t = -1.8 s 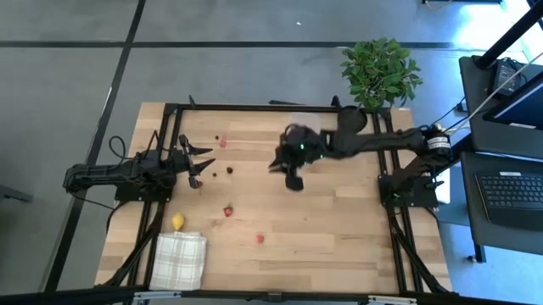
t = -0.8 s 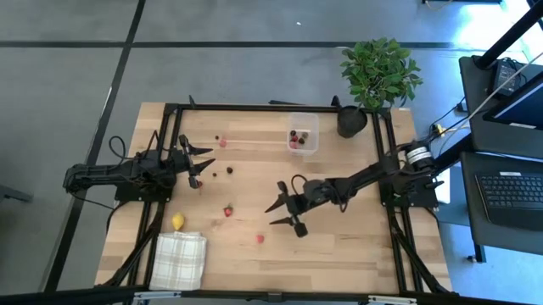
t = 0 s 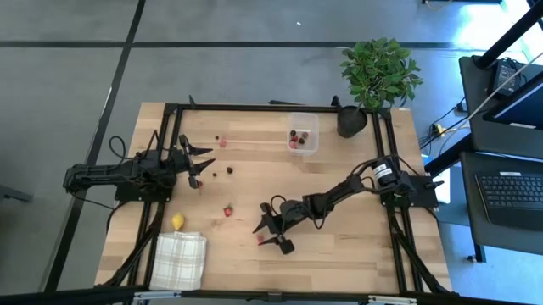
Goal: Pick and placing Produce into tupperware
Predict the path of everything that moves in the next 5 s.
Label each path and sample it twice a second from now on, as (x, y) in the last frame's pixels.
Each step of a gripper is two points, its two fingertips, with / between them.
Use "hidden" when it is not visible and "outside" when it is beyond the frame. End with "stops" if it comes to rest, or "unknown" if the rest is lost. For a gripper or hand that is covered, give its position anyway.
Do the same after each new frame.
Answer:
pink-red raspberry: (260, 239) (260, 239) (260, 239) (264, 208) (298, 125) hidden hidden hidden (294, 138) stops
robot's right gripper: (259, 244)/(253, 233) (260, 246)/(255, 235) (259, 243)/(257, 238) (261, 211)/(259, 206) (295, 129)/(296, 125) (300, 134)/(301, 131) (299, 135)/(301, 132) (299, 136)/(302, 131) (299, 131)/(302, 125) (306, 150)/(308, 143) (315, 158)/(316, 151)

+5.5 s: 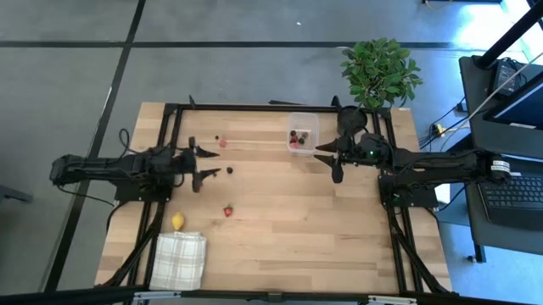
dark blackberry: (230, 170) (230, 170) (230, 170) (230, 170) (230, 170) (230, 170) (230, 170) (238, 167) (259, 158) (267, 155) (268, 158)
robot's left gripper: (220, 156)/(221, 169) (230, 164)/(231, 176) (232, 160)/(234, 171) (230, 165)/(232, 176) (230, 166)/(232, 175) (231, 167)/(233, 172) (231, 167)/(233, 172) (241, 164)/(242, 169) (262, 153)/(262, 159) (270, 151)/(269, 158) (273, 155)/(273, 161)
robot's right gripper: (314, 156)/(315, 148) (314, 156)/(315, 148) (314, 156)/(315, 148) (314, 157)/(315, 149) (313, 157)/(315, 149) (314, 157)/(315, 150) (314, 158)/(315, 150) (313, 156)/(315, 150) (312, 153)/(313, 148) (293, 161)/(294, 156) (274, 163)/(275, 157)

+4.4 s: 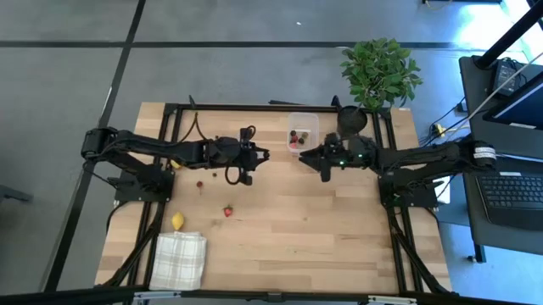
robot's left gripper: (268, 151)/(268, 157) (273, 154)/(273, 160) (273, 157)/(272, 163) (273, 157)/(272, 163) (273, 157)/(272, 163) (273, 156)/(273, 163) (276, 154)/(276, 161) (277, 156)/(277, 162) (277, 155)/(277, 162) (277, 156)/(277, 162) (275, 153)/(275, 167)
robot's right gripper: (299, 159)/(300, 154) (276, 163)/(277, 157) (274, 164)/(275, 158) (274, 163)/(276, 155) (274, 164)/(277, 152) (273, 164)/(276, 151) (272, 162)/(275, 150) (272, 162)/(274, 151) stops

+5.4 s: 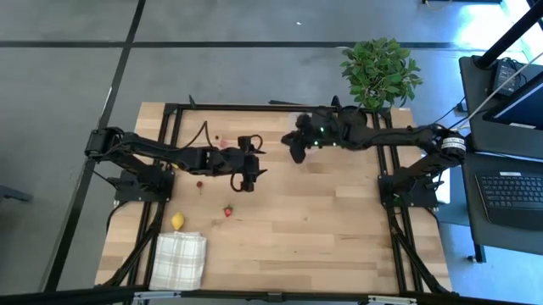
robot's left gripper: (265, 153)/(266, 168) (256, 158)/(258, 172) (254, 159)/(256, 173) (254, 159)/(256, 173) (254, 159)/(256, 173) (253, 159)/(255, 173) (245, 164)/(247, 178) (234, 171)/(239, 184) (218, 198)/(229, 206) (221, 203)/(232, 211) (223, 206)/(234, 214)
robot's right gripper: (282, 141)/(284, 137) (301, 129)/(304, 125) (297, 141)/(300, 138) (297, 141)/(300, 138) (296, 142)/(300, 137) (294, 139)/(299, 133) (280, 157)/(283, 149) (284, 172)/(286, 164) (287, 168)/(289, 160) stops

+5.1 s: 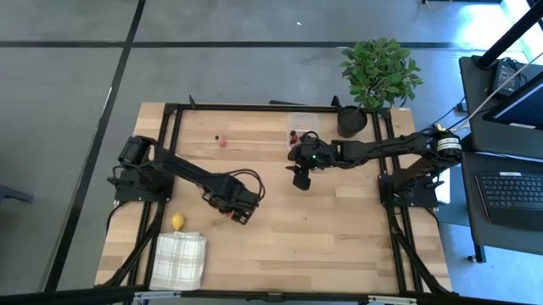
red strawberry with green top: (228, 211) (228, 211) (229, 211) (230, 208) hidden (256, 180) (274, 200) stops
robot's left gripper: (223, 208)/(235, 216) (224, 206)/(234, 213) (225, 208)/(232, 213) (231, 196)/(235, 201) (244, 168)/(247, 172) (252, 153)/(252, 153) (251, 150)/(251, 150) (251, 150)/(251, 150) (249, 148)/(249, 148) (246, 152)/(246, 152) (242, 162)/(242, 162)

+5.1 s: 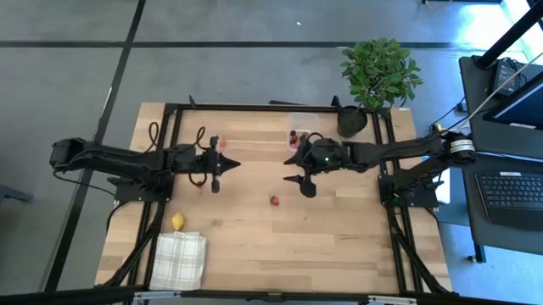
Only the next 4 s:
red strawberry with green top: (274, 201) (274, 201) (274, 201) (274, 201) (273, 200) (274, 189) (281, 150) (296, 120) (301, 125)
robot's right gripper: (284, 178)/(284, 164) (276, 196)/(275, 178) (271, 208)/(270, 191) (271, 207)/(271, 192) (271, 203)/(271, 196) (267, 203)/(267, 195) (281, 151)/(282, 143) (296, 119)/(300, 112) (297, 136)/(300, 129)

